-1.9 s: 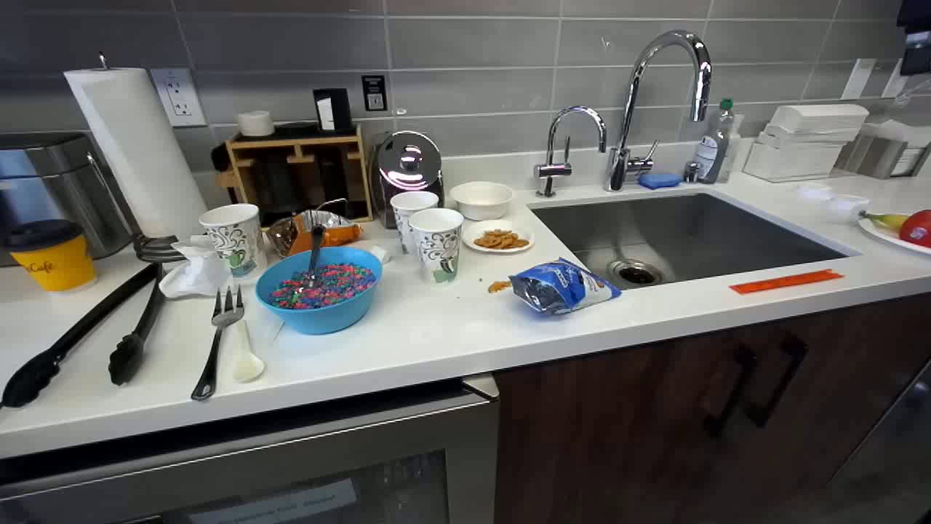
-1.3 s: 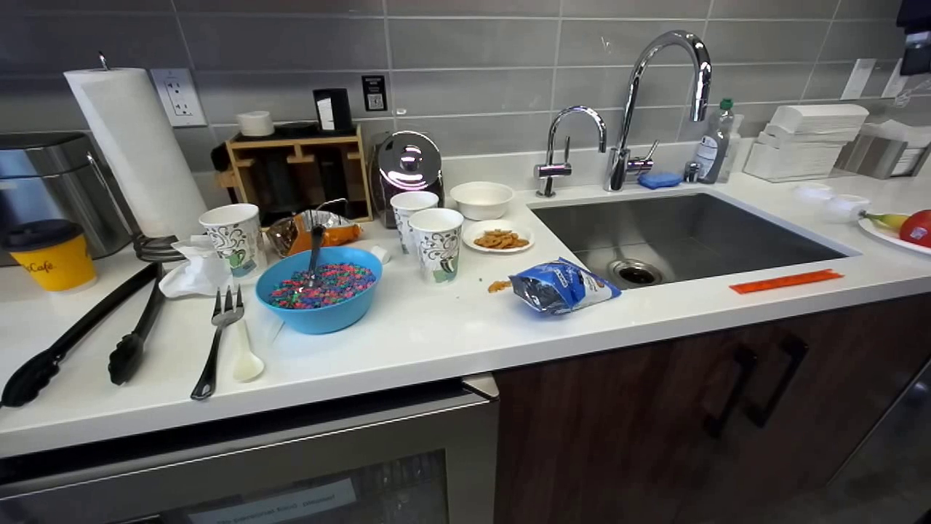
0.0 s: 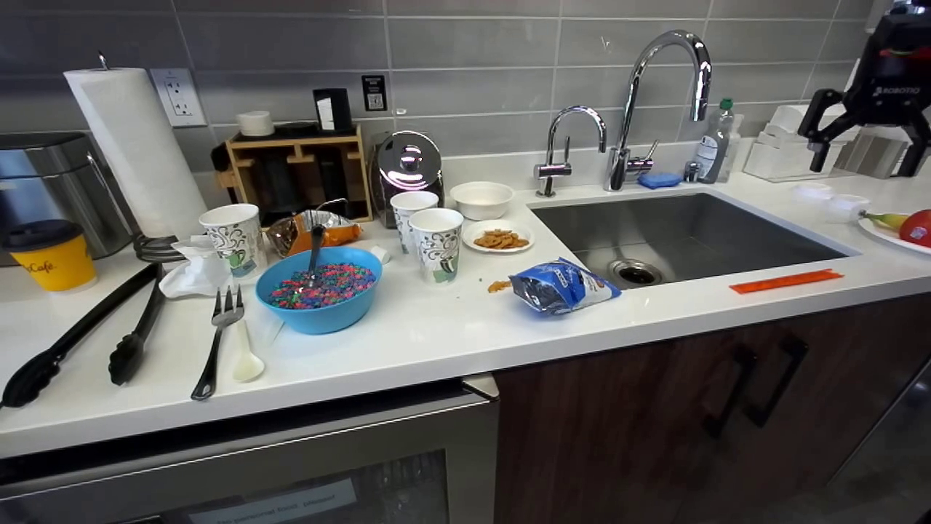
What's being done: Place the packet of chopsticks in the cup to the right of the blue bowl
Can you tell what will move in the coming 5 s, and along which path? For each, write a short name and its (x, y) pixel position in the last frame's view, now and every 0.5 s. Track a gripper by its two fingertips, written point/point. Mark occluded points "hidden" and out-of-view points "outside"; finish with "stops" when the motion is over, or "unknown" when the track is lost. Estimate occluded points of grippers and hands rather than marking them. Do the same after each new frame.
gripper: (901, 176)/(820, 173) (871, 198)/(794, 189) (871, 197)/(794, 188) (866, 206)/(792, 195) (850, 226)/(784, 211) (872, 247)/(806, 232) (868, 246)/(802, 231) (856, 263)/(796, 244) (852, 275)/(794, 255) (830, 282)/(794, 268) (807, 276)/(803, 274)

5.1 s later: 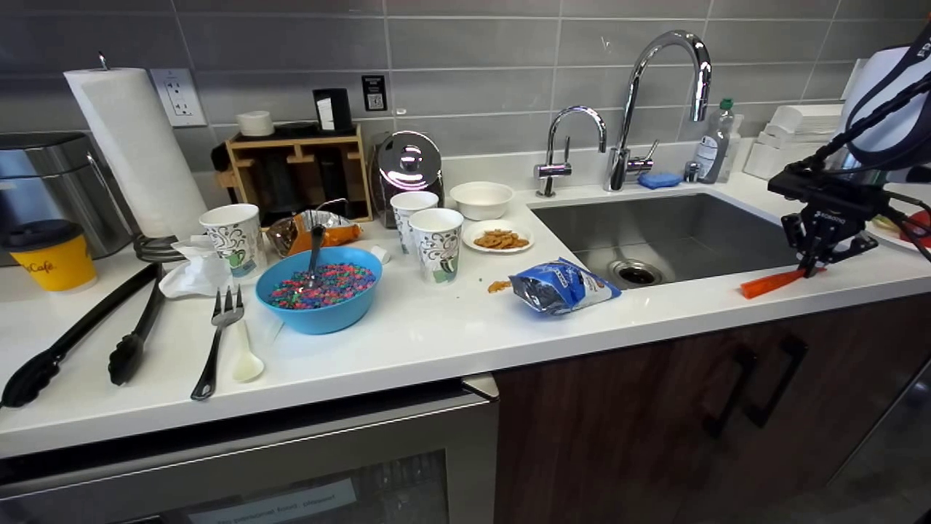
orange chopstick packet: (781, 281) (765, 259) (725, 215) (629, 175) (534, 130) (500, 155) (490, 163) (481, 153) (471, 140) (464, 153) (445, 169)
gripper: (807, 276)/(803, 274) (789, 253)/(785, 251) (738, 210)/(734, 209) (635, 172)/(632, 170) (568, 114)/(565, 112) (519, 139)/(515, 136) (524, 132)/(520, 129) (503, 90)/(499, 88) (489, 73)/(485, 71) (481, 89)/(477, 87) (457, 105)/(453, 104)

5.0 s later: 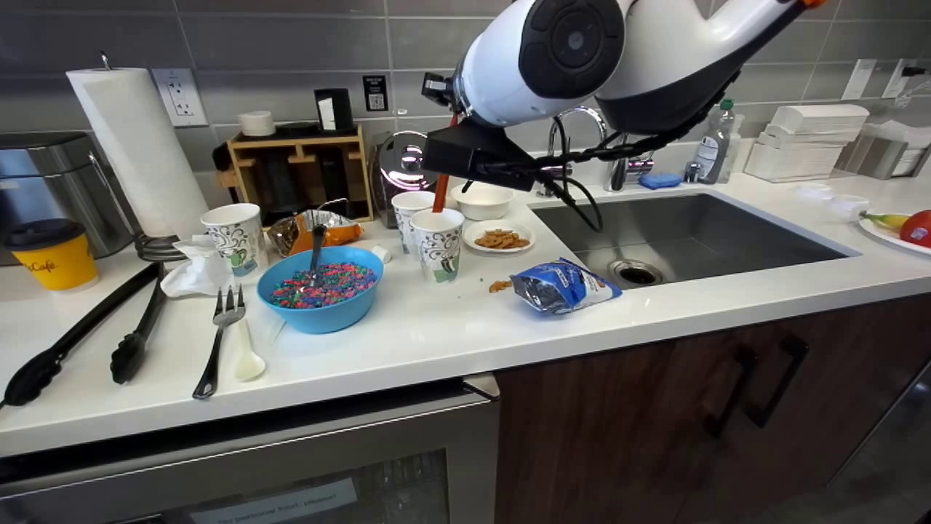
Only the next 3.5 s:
orange chopstick packet: (445, 169) (440, 182) (443, 190) (450, 210) stops
gripper: (457, 105)/(453, 104) (447, 128)/(443, 127) (451, 155)/(448, 155) (460, 164)/(435, 160) (463, 119)/(407, 104) (502, 1)/outside outside outside

